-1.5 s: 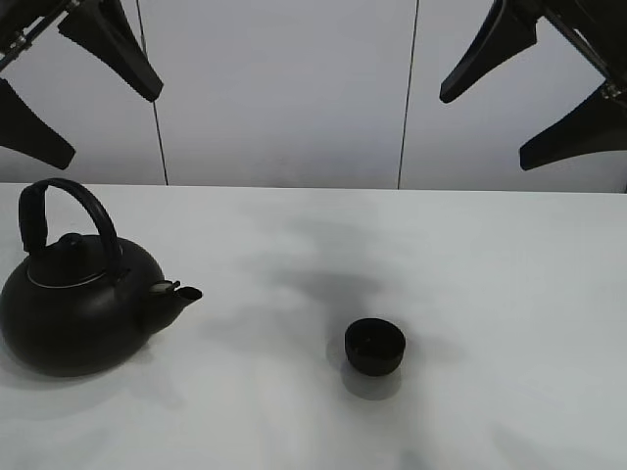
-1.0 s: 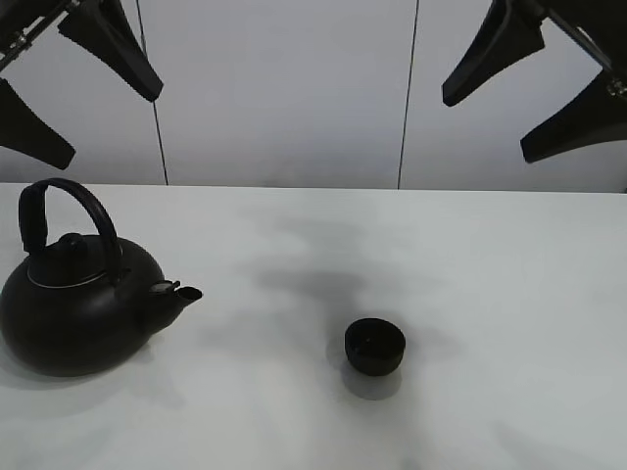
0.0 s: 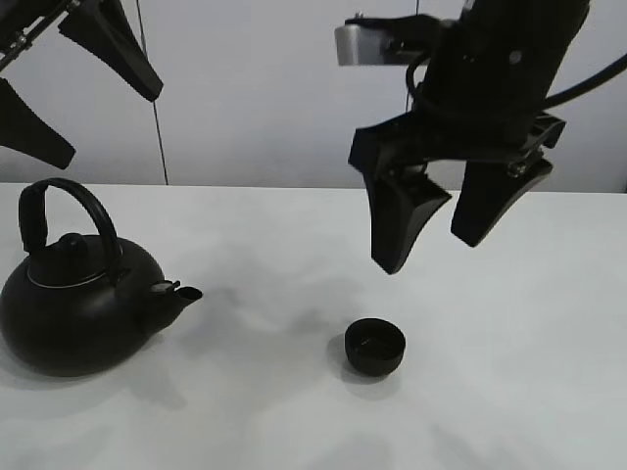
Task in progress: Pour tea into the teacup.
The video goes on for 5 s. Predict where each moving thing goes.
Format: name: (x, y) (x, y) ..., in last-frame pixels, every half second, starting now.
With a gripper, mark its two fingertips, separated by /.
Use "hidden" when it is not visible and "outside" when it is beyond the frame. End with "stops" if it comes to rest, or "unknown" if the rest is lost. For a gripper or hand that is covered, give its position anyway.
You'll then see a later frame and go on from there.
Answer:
small black teacup: (374, 347) (374, 347) (374, 347) (374, 347) (376, 346) (380, 344) (331, 280) (293, 302) (282, 326) (291, 319) (291, 316)
right gripper: (389, 270)/(466, 242) (375, 306)/(451, 276) (362, 343)/(435, 310) (355, 354)/(426, 318) (351, 356)/(417, 325) (357, 362)/(412, 339) (305, 295)/(360, 282) (268, 319)/(323, 302) (259, 345)/(312, 324) (266, 338)/(320, 317) (241, 308)/(315, 285)

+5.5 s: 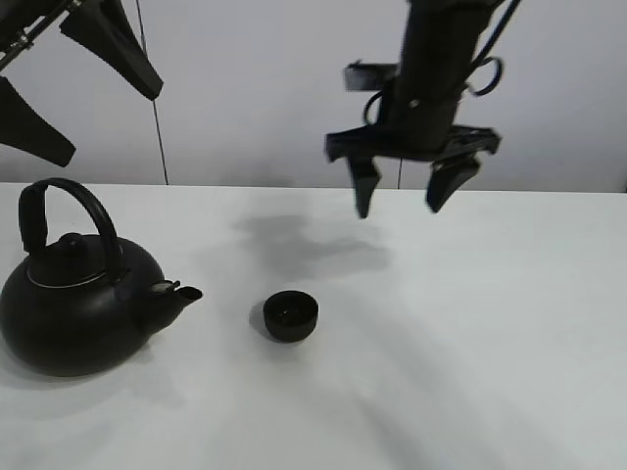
left gripper: (72, 158)/(159, 91) (72, 158)/(159, 91) (72, 158)/(159, 91) (72, 158)/(159, 91) (72, 158)/(159, 91) (72, 157)/(159, 91) (72, 150)/(159, 86) (77, 139)/(162, 75) outside outside outside

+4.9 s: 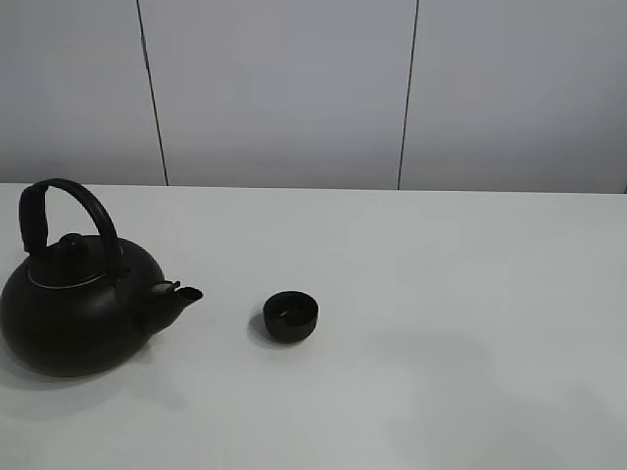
black teapot: (85, 294) (85, 294) (85, 294) (85, 294) (85, 294) (84, 290) (83, 288) (116, 257) (140, 240) (150, 237) (143, 258)
left gripper: outside outside outside outside (54, 225)/(44, 209) (52, 217)/(40, 204) (50, 214)/(38, 201) (71, 194)/(77, 178) (99, 185)/(103, 165) (121, 186)/(112, 164) (124, 211)/(111, 186)

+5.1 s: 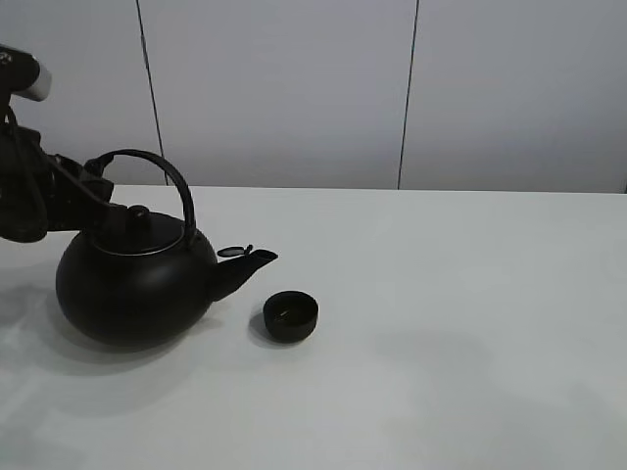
black teapot: (142, 264) (143, 260) (143, 258) (143, 257) (141, 258) (139, 259) (139, 255) (138, 254) (148, 249) stops
left gripper: (125, 218)/(112, 192) (128, 213)/(115, 186) (129, 212)/(117, 184) (130, 211)/(119, 181) (130, 213)/(120, 182) (129, 217)/(121, 184) (124, 216)/(123, 178) (120, 218)/(127, 178) (132, 211)/(138, 173) (136, 211)/(144, 173) (136, 211)/(145, 171)

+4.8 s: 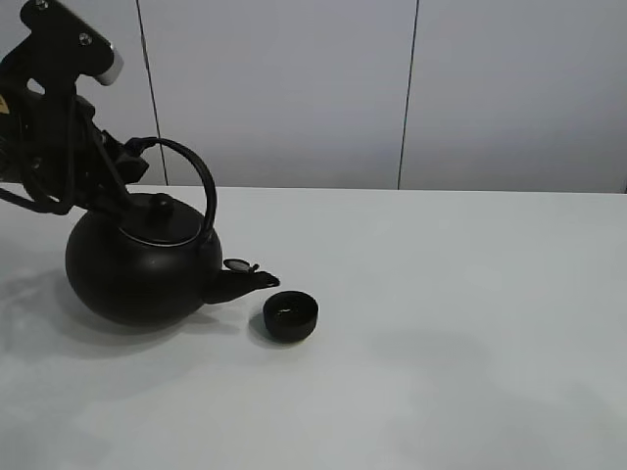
black teapot: (151, 249) (150, 249) (150, 249) (126, 220) (79, 212) (46, 241) (67, 262) (76, 290) (81, 297) stops
left gripper: (136, 211)/(145, 171) (136, 211)/(145, 171) (135, 211)/(145, 171) (101, 173)/(100, 145) (74, 143)/(64, 123) outside (25, 224)/(17, 193) (34, 257)/(32, 221) (36, 245)/(45, 212) (8, 258)/(8, 223) outside

